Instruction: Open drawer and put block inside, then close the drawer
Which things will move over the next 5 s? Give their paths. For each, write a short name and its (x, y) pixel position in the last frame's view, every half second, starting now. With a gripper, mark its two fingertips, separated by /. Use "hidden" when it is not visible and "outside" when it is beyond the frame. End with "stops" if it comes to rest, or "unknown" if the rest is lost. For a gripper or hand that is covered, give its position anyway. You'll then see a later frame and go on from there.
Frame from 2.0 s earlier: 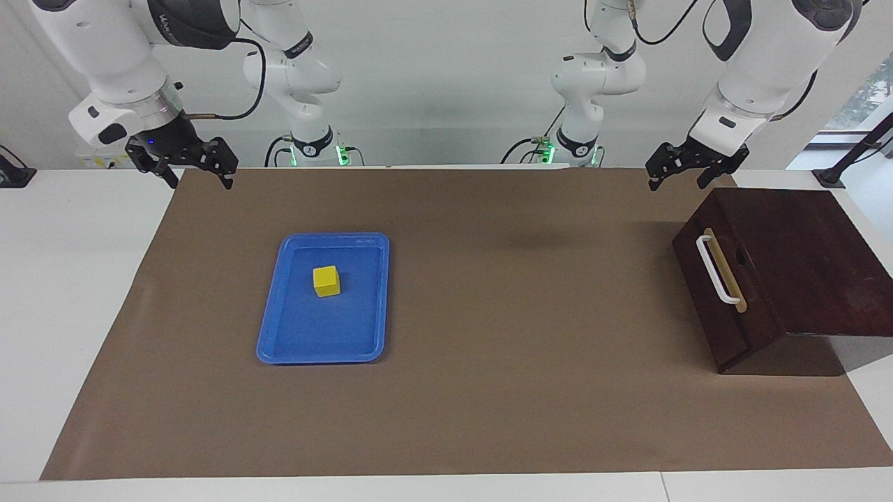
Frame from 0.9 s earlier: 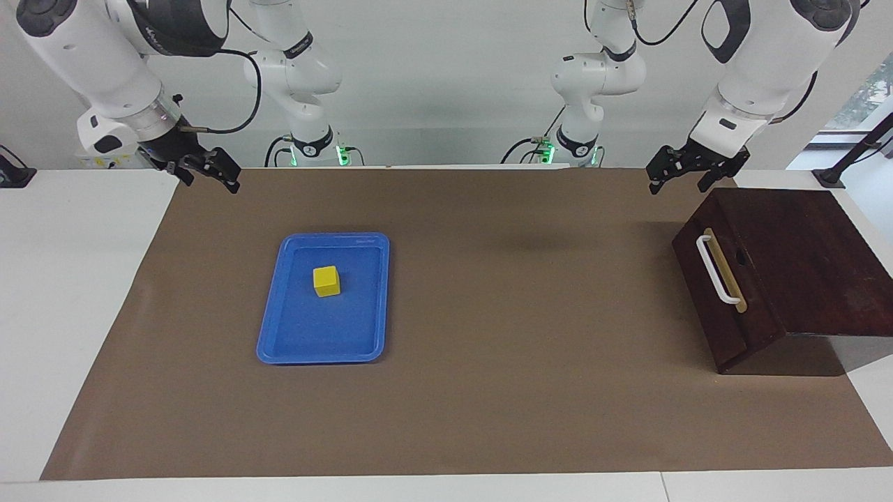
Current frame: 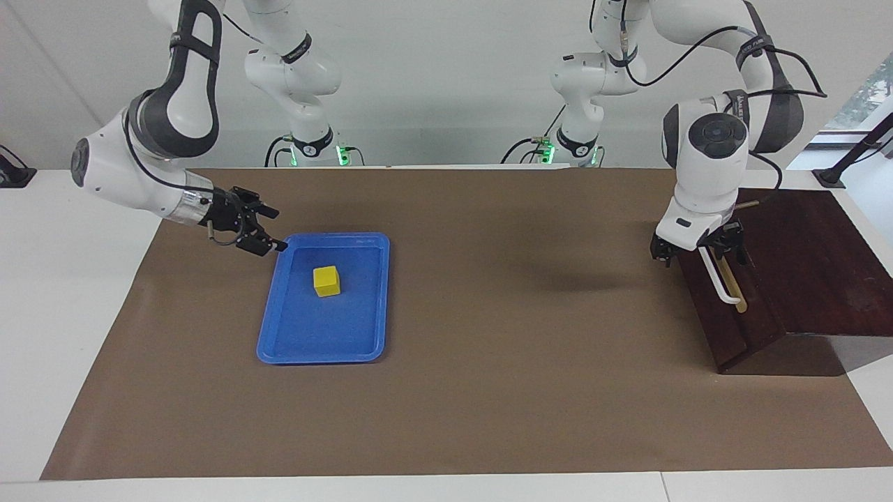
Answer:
yellow block: (326, 282) (326, 282) (326, 282) (326, 282) (326, 282) (326, 282) (326, 282) (326, 282) (326, 283) (380, 266) (469, 251)
wooden drawer with white handle: (772, 279) (772, 279) (772, 279) (772, 279) (764, 279) (734, 279) (711, 279) stops
robot's left gripper: (669, 268)/(716, 261) (668, 276)/(714, 268) (677, 277)/(723, 270) (673, 284)/(718, 277) (666, 288)/(711, 282) (632, 290)/(676, 286) (601, 288)/(644, 287) (605, 276)/(651, 273) (589, 253)/(630, 239) (566, 241)/(578, 208) (558, 239)/(549, 202)
robot's right gripper: (288, 226)/(293, 258) (305, 249)/(307, 282) (310, 264)/(313, 297) (313, 266)/(317, 299) (317, 265)/(322, 297) (319, 265)/(324, 296) (318, 265)/(323, 296) (319, 267)/(324, 295) (321, 275)/(324, 294) (374, 255)/(377, 277) (467, 238)/(471, 259)

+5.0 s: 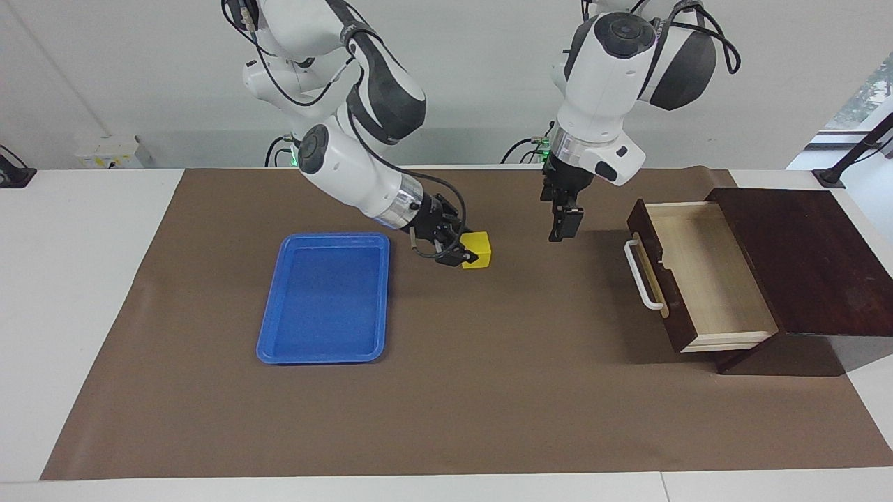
yellow block: (476, 250) (486, 245) (488, 243) (488, 243) (488, 244) (488, 244) (489, 246) (490, 247) (494, 247) (561, 248) (699, 249)
robot's left gripper: (557, 239)/(547, 202) (531, 257)/(521, 219) (510, 254)/(499, 218) (503, 253)/(493, 217) (500, 255)/(492, 221) (501, 259)/(493, 229) (499, 256)/(494, 235) (500, 257)/(494, 236) (504, 258)/(499, 237) (587, 258)/(582, 235) (720, 254)/(713, 231)
robot's right gripper: (471, 237)/(475, 258) (483, 231)/(487, 253) (484, 230)/(488, 252) (484, 231)/(488, 252) (484, 231)/(487, 253) (484, 231)/(487, 253) (483, 232)/(487, 254) (481, 224)/(485, 259) (445, 231)/(445, 272) (317, 228)/(334, 257) (214, 213)/(262, 215)

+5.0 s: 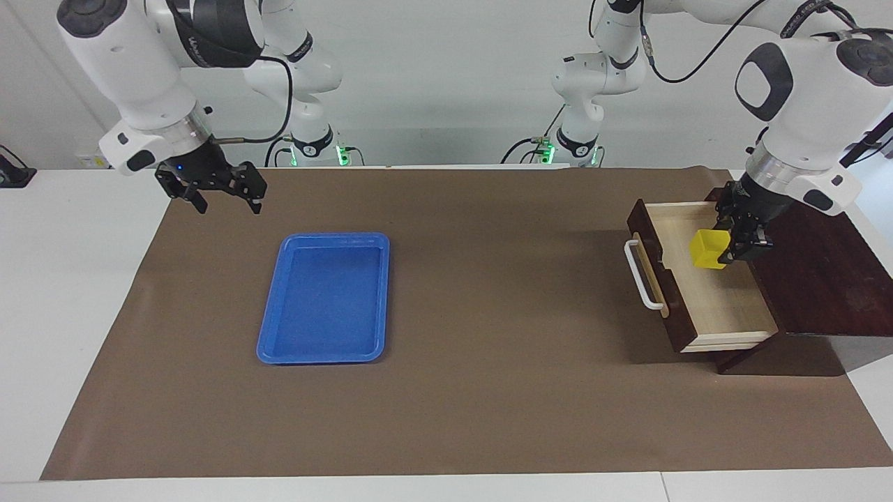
yellow block: (710, 250) (694, 261) (683, 261) (684, 261) (684, 261) (685, 261) (705, 262) (726, 262) hidden hidden hidden
wooden drawer with white handle: (706, 279) (706, 279) (706, 279) (706, 279) (706, 279) (708, 279) (726, 279) (750, 279) (766, 279) stops
robot's left gripper: (724, 257)/(716, 234) (711, 272)/(704, 251) (694, 270)/(686, 250) (710, 269)/(692, 236) (659, 269)/(639, 234) (641, 282)/(626, 248) (675, 284)/(660, 250) (721, 282)/(704, 247) (736, 279)/(718, 245) (740, 279)/(721, 245) (727, 274)/(712, 239)
robot's right gripper: (208, 210)/(258, 211) (196, 169)/(247, 167) stops

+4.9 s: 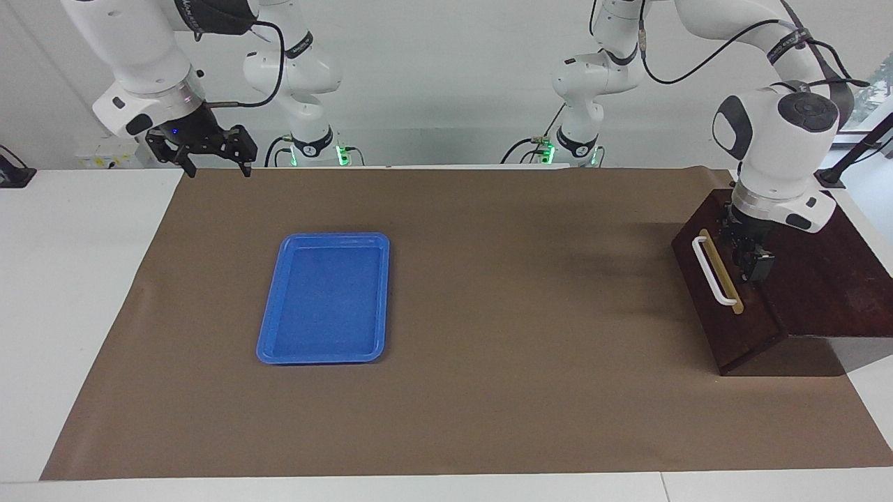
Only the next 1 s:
robot's left gripper: (735, 277)/(718, 242) (684, 257)/(689, 223) (660, 220)/(698, 205)

